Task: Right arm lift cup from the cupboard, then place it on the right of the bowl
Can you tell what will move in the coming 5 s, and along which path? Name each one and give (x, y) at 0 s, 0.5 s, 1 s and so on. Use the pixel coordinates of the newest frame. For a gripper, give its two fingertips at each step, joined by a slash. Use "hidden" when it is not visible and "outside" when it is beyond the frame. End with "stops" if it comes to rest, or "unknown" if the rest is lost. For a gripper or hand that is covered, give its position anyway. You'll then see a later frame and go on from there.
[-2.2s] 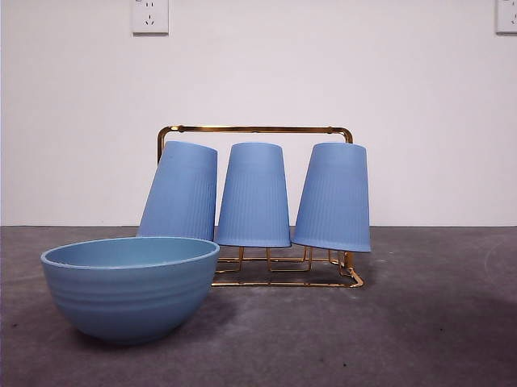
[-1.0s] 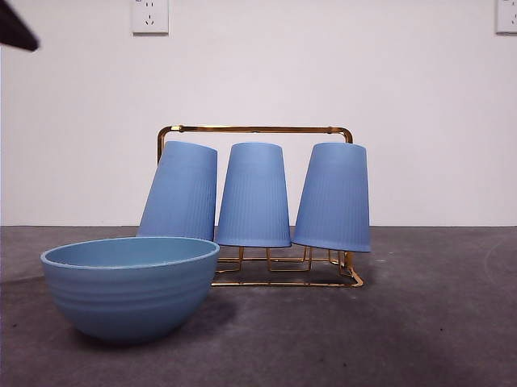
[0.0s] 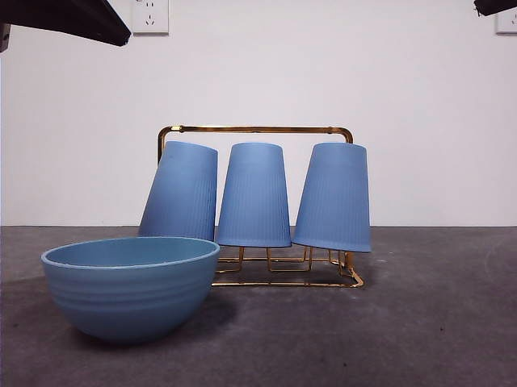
blue ribbed cup: (334, 198) (334, 198) (334, 198) (334, 198) (334, 198) (337, 195) (340, 135) (366, 102) (321, 117) (267, 130) (221, 118)
left gripper: (128, 40)/(158, 0) (112, 74)/(142, 0) (106, 79)/(137, 0) (92, 63)/(121, 0) (86, 64)/(115, 0) (84, 67)/(113, 0) (81, 69)/(112, 0) (82, 86)/(115, 0) (129, 119)/(165, 9) (171, 137)/(208, 12) (187, 102)/(211, 13)
right gripper: (477, 10)/(448, 0) (495, 53)/(464, 0) (458, 69)/(417, 3) (409, 110)/(336, 82) (373, 165)/(306, 155) (369, 170)/(315, 166) (373, 109)/(320, 105) (411, 71)/(352, 62) (379, 107)/(327, 65) (334, 141)/(291, 69) (284, 145)/(250, 61)

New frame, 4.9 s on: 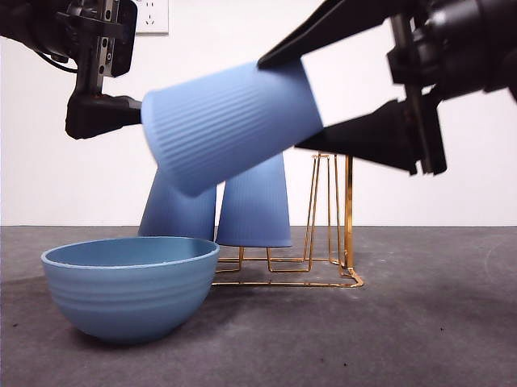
blue ribbed cup: (229, 126) (202, 98) (219, 105) (268, 160) (287, 248) (296, 256) stops
left gripper: (184, 117)/(213, 0) (193, 65)/(207, 45) (222, 70)/(235, 55) (294, 130)/(309, 123) (316, 220)/(328, 232) (289, 190)/(385, 192) (143, 94)/(226, 77) outside outside outside outside
right gripper: (294, 146)/(258, 65) (263, 142)/(230, 52) (376, 183)/(317, 89) (472, 21)/(434, 2) outside outside outside outside outside outside outside

